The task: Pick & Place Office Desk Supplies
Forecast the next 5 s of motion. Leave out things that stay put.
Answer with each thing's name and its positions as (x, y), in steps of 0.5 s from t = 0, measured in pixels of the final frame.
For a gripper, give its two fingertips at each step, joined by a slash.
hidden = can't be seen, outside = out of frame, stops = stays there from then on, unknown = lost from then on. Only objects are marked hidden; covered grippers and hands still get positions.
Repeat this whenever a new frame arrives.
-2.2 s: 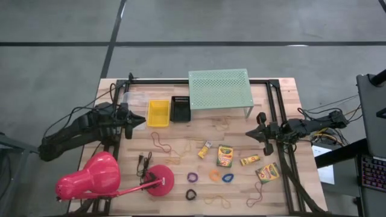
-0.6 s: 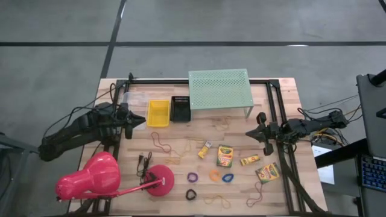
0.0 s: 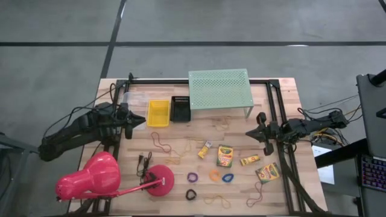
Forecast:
robot's right gripper: (245, 134)/(245, 134) (245, 134)/(245, 134) (245, 134)/(245, 134) (245, 134)/(245, 134) (245, 134)/(245, 134) (245, 134)/(245, 134) (252, 132)/(252, 132) (253, 139)/(253, 139) (243, 129)/(243, 129) (228, 121)/(228, 121) (222, 122)/(222, 122)

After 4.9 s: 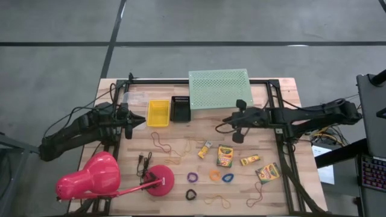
robot's right gripper: (222, 121)/(222, 121) (221, 124)/(221, 124) (225, 129)/(225, 128) (225, 134)/(225, 127) (226, 133)/(227, 126) (222, 131)/(224, 125) (222, 131)/(224, 125) (223, 132)/(224, 126) (222, 131)/(223, 128) (220, 130)/(221, 130) (213, 127)/(213, 127)

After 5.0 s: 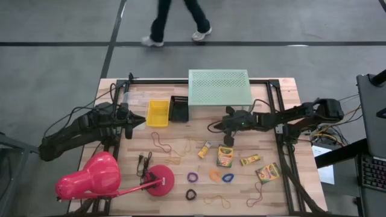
thin yellow rubber band: (217, 125) (214, 129) (208, 131) (191, 131) (172, 131) (166, 131) stops
robot's left gripper: (145, 118)/(146, 120) (145, 118)/(146, 120) (145, 118)/(146, 120) (145, 118)/(146, 120) (145, 118)/(146, 120) (145, 118)/(146, 120) (145, 117)/(146, 120) (146, 112)/(147, 113) (149, 110)/(149, 111) (151, 120)/(151, 122) (151, 125)/(150, 128)
robot's right gripper: (213, 127)/(213, 127) (210, 130)/(210, 130) (205, 130)/(205, 130) (188, 129)/(188, 129) (167, 128)/(167, 128) (162, 126)/(162, 126) stops

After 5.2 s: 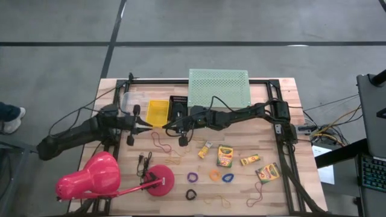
robot's left gripper: (153, 127)/(153, 130) (155, 123)/(155, 125) (155, 121)/(155, 127) (155, 118)/(155, 125) (155, 120)/(155, 127) (156, 119)/(156, 126) (159, 121)/(158, 127) (160, 121)/(160, 128) (160, 124)/(160, 125) stops

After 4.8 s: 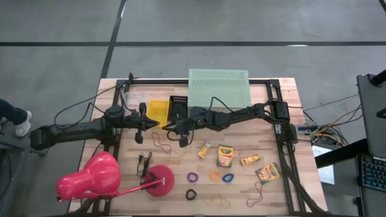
thin yellow rubber band: (162, 130) (162, 130) (162, 130) (161, 130) (161, 129) (159, 124) (150, 113) (144, 110) (152, 111) (155, 121) (143, 109)
robot's left gripper: (160, 124)/(160, 124) (160, 124)/(160, 125) (160, 124)/(160, 125) (160, 124)/(160, 125) (160, 124)/(160, 125) (160, 122)/(160, 122) (147, 102)/(147, 102) (143, 103)/(143, 103) (153, 104)/(153, 104) (156, 116)/(156, 116) (152, 107)/(152, 107)
robot's right gripper: (162, 128)/(162, 128) (162, 128)/(162, 128) (162, 128)/(162, 128) (162, 128)/(162, 128) (162, 129)/(162, 123) (163, 130)/(163, 120) (166, 133)/(166, 123) stops

